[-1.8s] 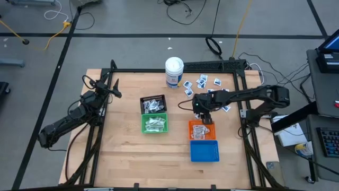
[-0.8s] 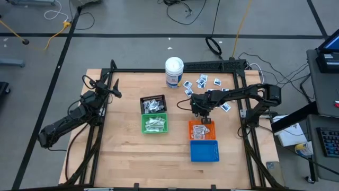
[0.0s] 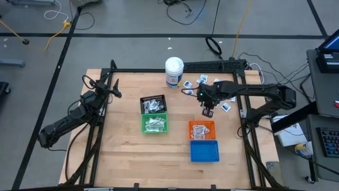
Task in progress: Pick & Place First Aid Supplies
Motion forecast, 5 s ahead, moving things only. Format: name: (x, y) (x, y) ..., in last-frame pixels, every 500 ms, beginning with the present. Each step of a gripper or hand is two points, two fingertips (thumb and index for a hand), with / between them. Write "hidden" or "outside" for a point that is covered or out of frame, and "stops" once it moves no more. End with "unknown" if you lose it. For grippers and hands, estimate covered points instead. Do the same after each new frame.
small white packet: (203, 107) (204, 120) (202, 125) (200, 130) stops
robot's right gripper: (206, 104)/(206, 104) (207, 118)/(207, 118) (206, 125)/(206, 125) (204, 129)/(204, 128) (202, 131)/(205, 125) (198, 123)/(203, 119) (194, 103)/(200, 101) (197, 88)/(202, 88) (194, 82)/(200, 82) (192, 84)/(197, 84) (190, 85)/(195, 86)

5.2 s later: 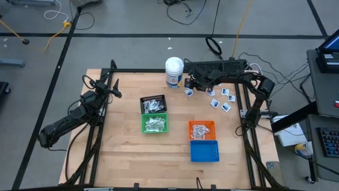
blue and white wipe packet: (189, 92) (189, 92) (190, 92) (190, 102) (190, 111) (190, 120) (197, 145) (202, 153) (204, 150) stops
robot's right gripper: (190, 86)/(196, 87) (188, 90)/(193, 91) (191, 92)/(191, 92) (198, 86)/(198, 86) (199, 89)/(199, 89) (193, 117)/(193, 117) (200, 142)/(200, 142) (204, 150)/(204, 150) (206, 148)/(206, 148) (205, 149)/(206, 142) (203, 143)/(205, 136)

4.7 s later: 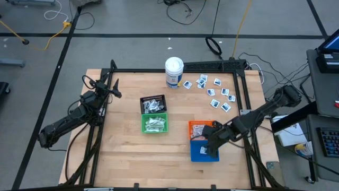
robot's right gripper: (204, 147)/(206, 139) (198, 131)/(201, 124) (192, 97)/(197, 94) (194, 74)/(199, 74) (192, 78)/(198, 79) (189, 80)/(194, 82) (190, 78)/(195, 81) (192, 75)/(197, 76) (192, 78)/(198, 79) (187, 80)/(193, 81) (187, 82)/(192, 81)

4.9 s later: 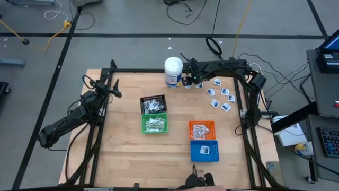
blue and white wipe packet: (188, 84) hidden hidden hidden (191, 84) (196, 100) (201, 126) (204, 144) (206, 148) stops
robot's right gripper: (187, 82)/(192, 81) (187, 84)/(191, 83) (190, 85)/(190, 85) (190, 83)/(190, 83) (194, 77)/(194, 77) (199, 96)/(199, 96) (205, 127)/(205, 127) (210, 142)/(210, 142) (210, 147)/(210, 147) (208, 147)/(211, 144) (202, 136)/(207, 129)

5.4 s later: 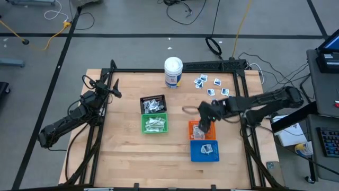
blue and white wipe packet: (203, 78) (203, 78) (203, 78) (203, 78) (203, 78) (204, 78) (206, 77) (208, 76) (208, 80) (204, 103) (200, 126)
human hand: outside outside outside (239, 190)/(258, 190) (234, 190)/(255, 190) (230, 190)/(253, 189) (233, 190)/(254, 190) (237, 190)/(256, 190) (239, 190)/(257, 190) outside outside
robot's right gripper: (199, 122)/(203, 115) (200, 90)/(206, 86) (207, 73)/(213, 72) (205, 70)/(211, 69) (203, 73)/(209, 72) (203, 77)/(209, 76) (205, 78)/(206, 78) (208, 75)/(208, 75) (212, 75)/(212, 75) (206, 91)/(206, 91) (203, 120)/(203, 120)

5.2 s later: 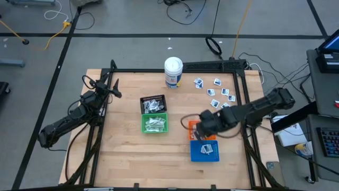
blue and white wipe packet: (198, 135) hidden hidden hidden (204, 147) stops
robot's right gripper: (206, 130)/(206, 130) (207, 145)/(207, 145) (208, 148)/(208, 148) (205, 149)/(207, 147) (201, 145)/(207, 140) (196, 130)/(201, 124) (197, 103)/(200, 96) (206, 86)/(211, 80) (208, 89)/(214, 85) (208, 94)/(213, 91) (210, 93)/(210, 93)

